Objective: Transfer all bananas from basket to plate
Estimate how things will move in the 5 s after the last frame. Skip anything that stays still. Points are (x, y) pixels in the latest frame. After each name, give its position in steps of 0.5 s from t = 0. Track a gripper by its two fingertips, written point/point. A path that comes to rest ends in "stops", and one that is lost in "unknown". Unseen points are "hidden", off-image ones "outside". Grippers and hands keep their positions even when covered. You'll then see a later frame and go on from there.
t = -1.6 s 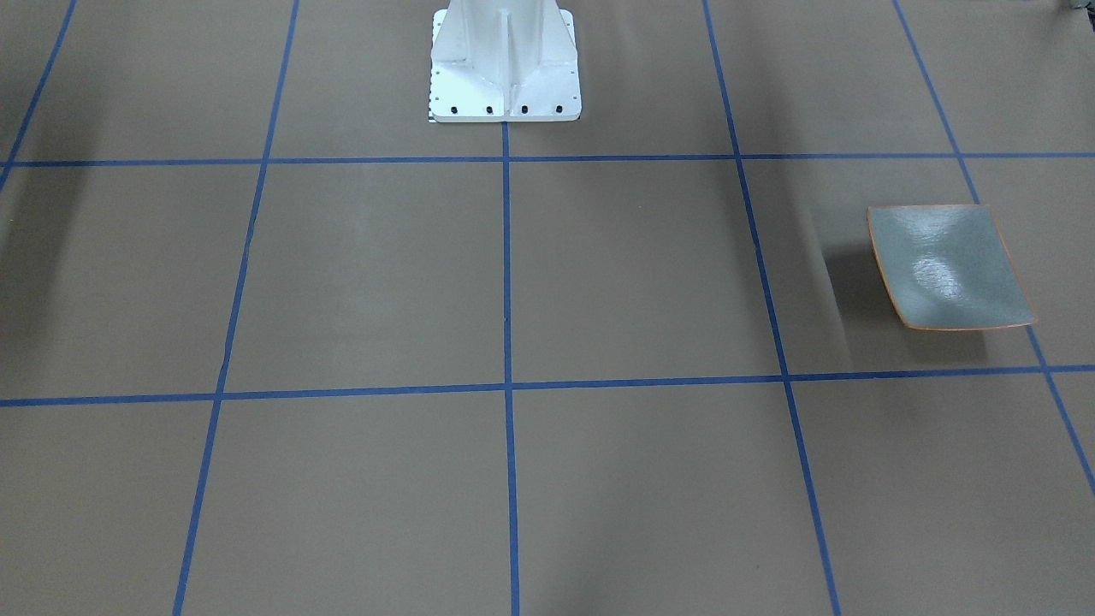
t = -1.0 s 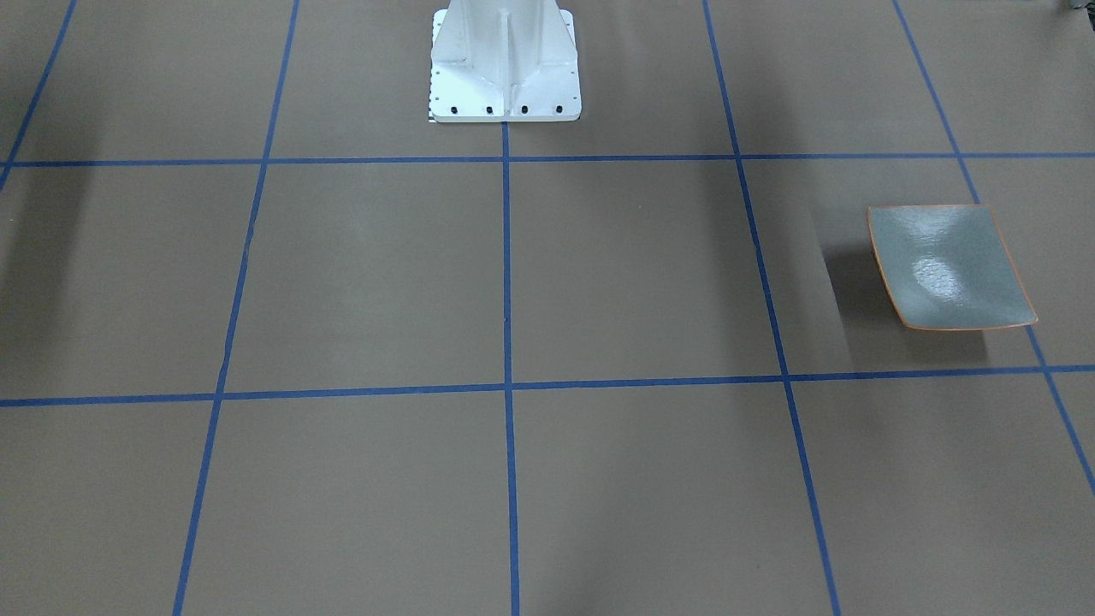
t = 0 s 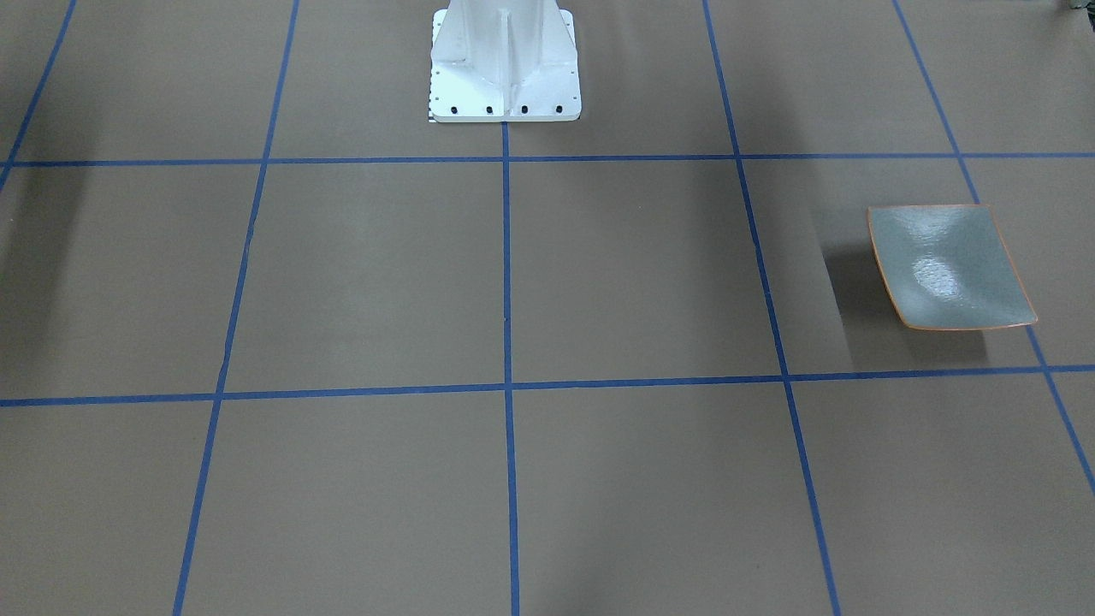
robot's left gripper: outside outside outside outside outside outside outside outside outside (1089, 270)/(1017, 234) (887, 254)/(830, 221)
robot's right gripper: outside outside outside outside outside outside outside outside outside (94, 270)/(63, 282) (293, 254)/(263, 265)

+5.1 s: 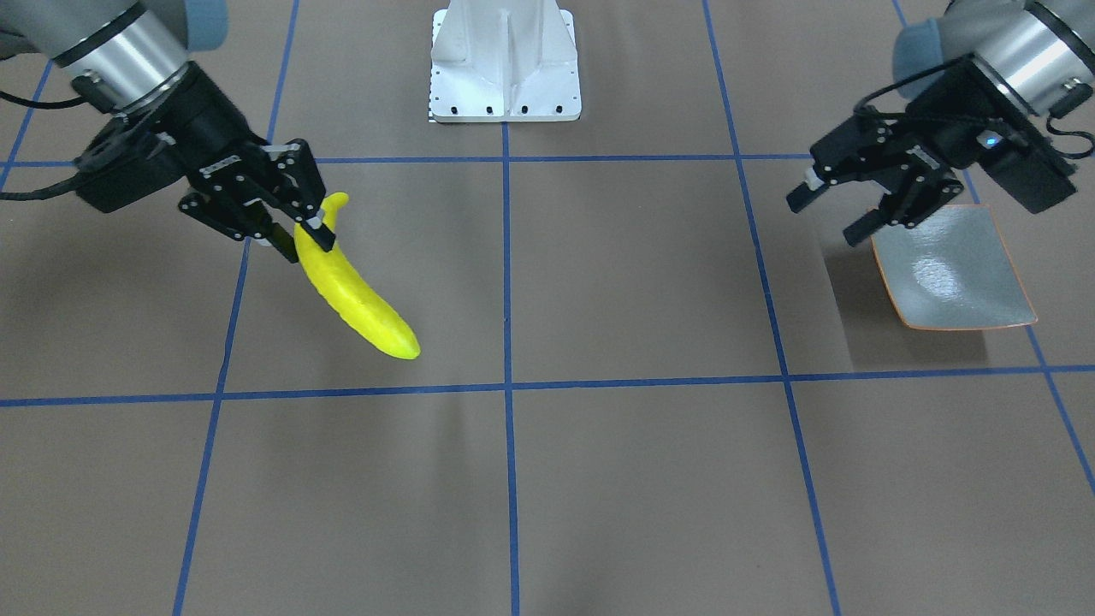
slender yellow banana: (352, 287) (472, 250) (509, 235) (522, 215) (532, 194) (534, 184) (532, 181) (652, 199) (777, 217) (890, 234) (951, 249)
robot's left gripper: (851, 241)/(797, 209) (692, 193)/(648, 174) (582, 178)/(547, 176) (558, 183)/(537, 188) (560, 213)/(542, 225) (544, 222)/(535, 229) (545, 223)/(537, 228) (593, 231)/(585, 236) (757, 255)/(747, 260) (908, 265)/(892, 268) (965, 279)/(944, 281)
robot's right gripper: (325, 248)/(296, 259) (456, 206)/(426, 219) (498, 183)/(468, 198) (513, 156)/(484, 173) (517, 137)/(488, 155) (518, 135)/(489, 153) (527, 124)/(478, 154) (447, 164)/(378, 197) (310, 229)/(232, 247) (155, 254)/(68, 273) (39, 254)/outside

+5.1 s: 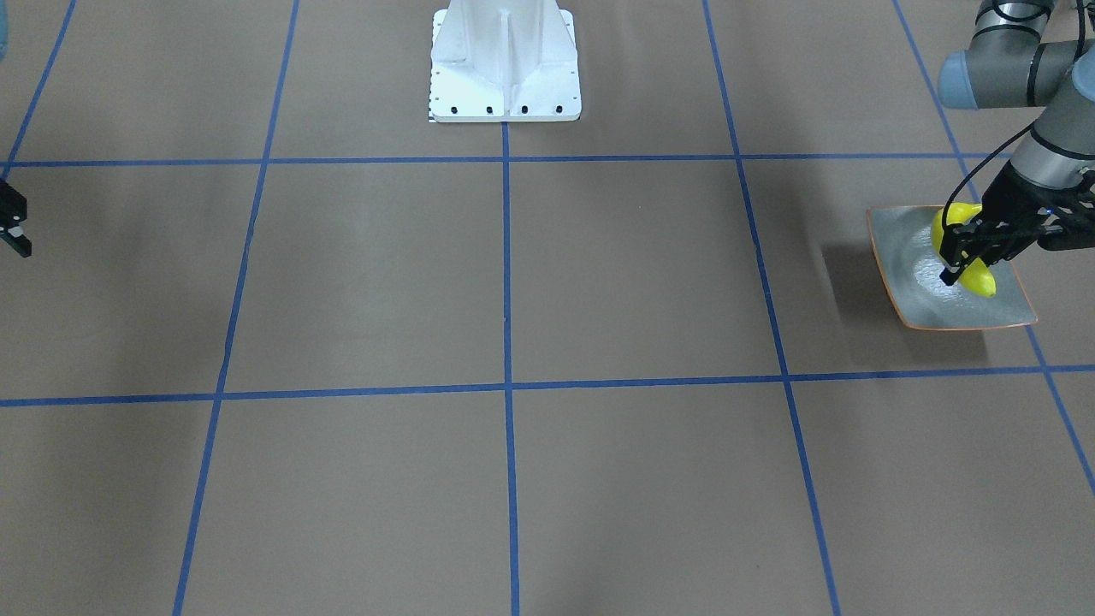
slender yellow banana: (962, 252) (948, 255) (936, 258) stops
robot's left gripper: (967, 280)/(946, 282) (992, 280)/(943, 280) (1023, 266)/(968, 261) (1028, 259)/(973, 252) stops
robot's right gripper: (22, 254)/outside outside outside outside outside outside outside outside outside outside outside

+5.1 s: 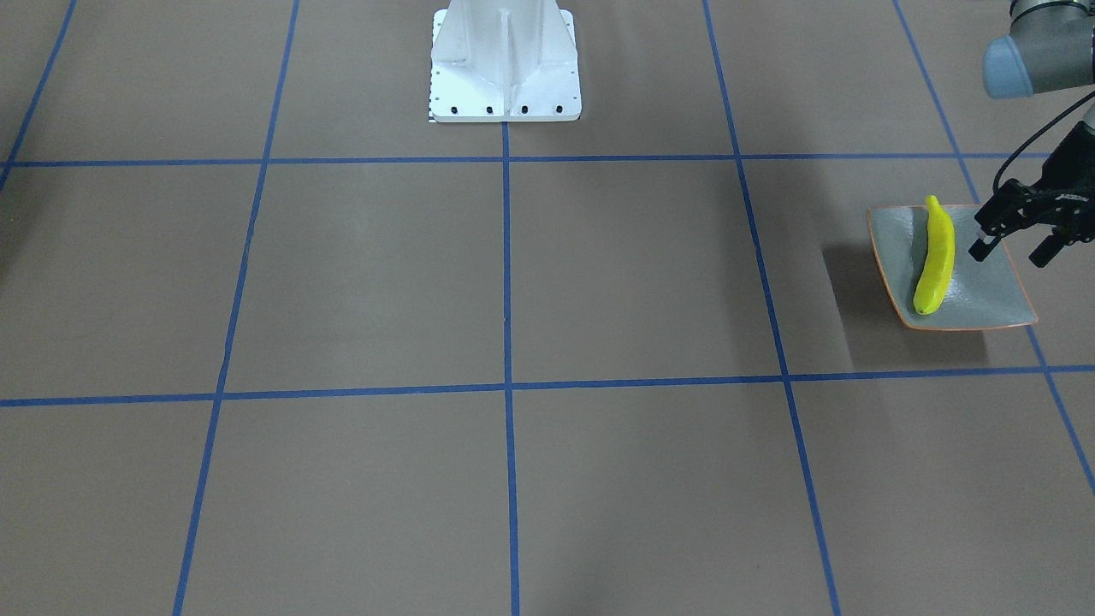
thick curved yellow banana: hidden hidden hidden (83, 304) (224, 273) (365, 243) (422, 223) (455, 205) (488, 187) (498, 176) (500, 167)
robot's left gripper: (1033, 264)/(976, 258) (1014, 272)/(957, 259) (907, 290)/(853, 268) (759, 272)/(712, 246) (657, 242)/(609, 213) (597, 187)/(550, 152) (573, 161)/(526, 123) (566, 154)/(519, 113) (550, 140)/(508, 99) (537, 129)/(502, 92) (531, 127)/(502, 96)
robot's right gripper: outside outside outside (167, 318)/(133, 329) (350, 266)/(320, 272) (406, 262)/(379, 263) (460, 245)/(433, 247) (497, 221)/(470, 226) (515, 208)/(487, 214) (520, 203)/(492, 209) (521, 194)/(493, 200)

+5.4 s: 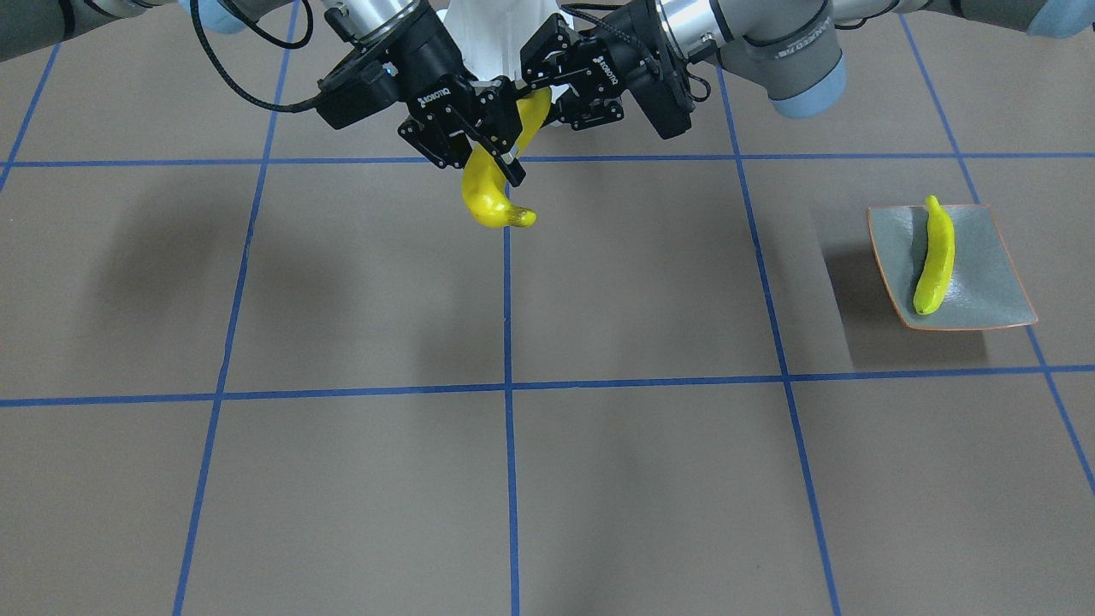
thick curved yellow banana: (501, 161) (500, 157) (506, 160) (525, 178) (595, 193) (735, 205) (875, 217) (952, 234) (999, 255) (987, 263) (962, 262)
robot's left gripper: (527, 125)/(503, 100) (527, 125)/(503, 100) (527, 126)/(507, 106) (542, 140)/(523, 122) (611, 149)/(595, 133) (746, 156)/(731, 142) (895, 168)/(880, 157) (982, 205)/(965, 196) (1028, 223)/(1010, 216) (1039, 225)/(1011, 214) (1039, 221)/(997, 200)
robot's right gripper: (521, 184)/(493, 192) (523, 179)/(496, 187) (522, 171)/(491, 181) (521, 146)/(457, 174) (439, 191)/(374, 212) (334, 240)/(268, 253) (205, 269)/(134, 278) (99, 272)/(22, 282) (84, 271)/(6, 281) (80, 271)/(2, 281) (50, 266)/outside

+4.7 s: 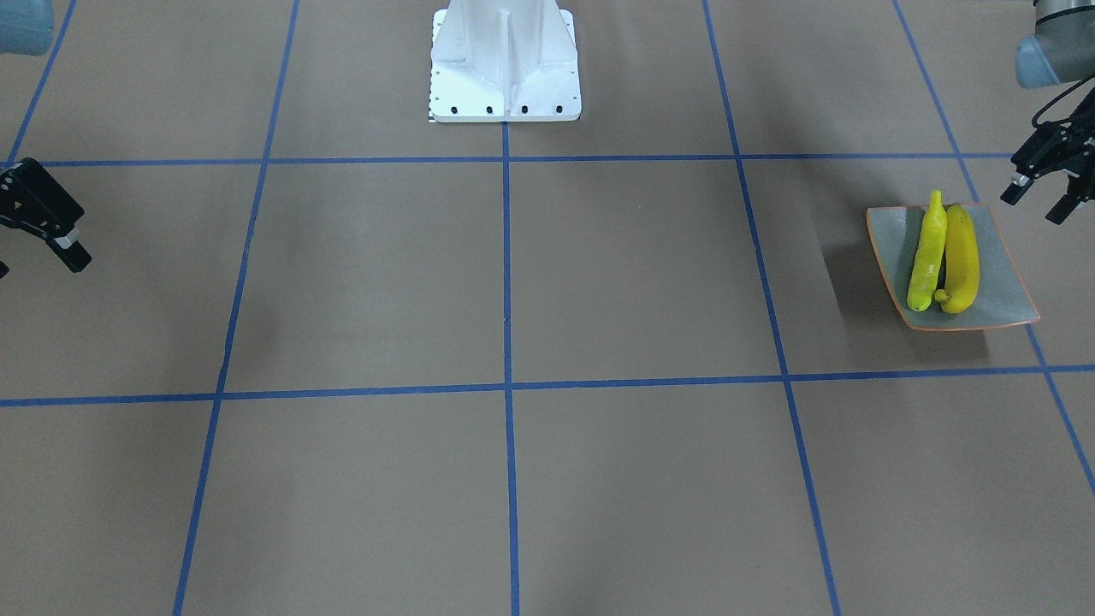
robot's left gripper: (1048, 223)/(1008, 206) (1029, 219)/(987, 196) (1023, 219)/(982, 194) stops
robot's right gripper: (78, 269)/(0, 280) (16, 268)/outside outside outside outside outside outside outside outside outside outside

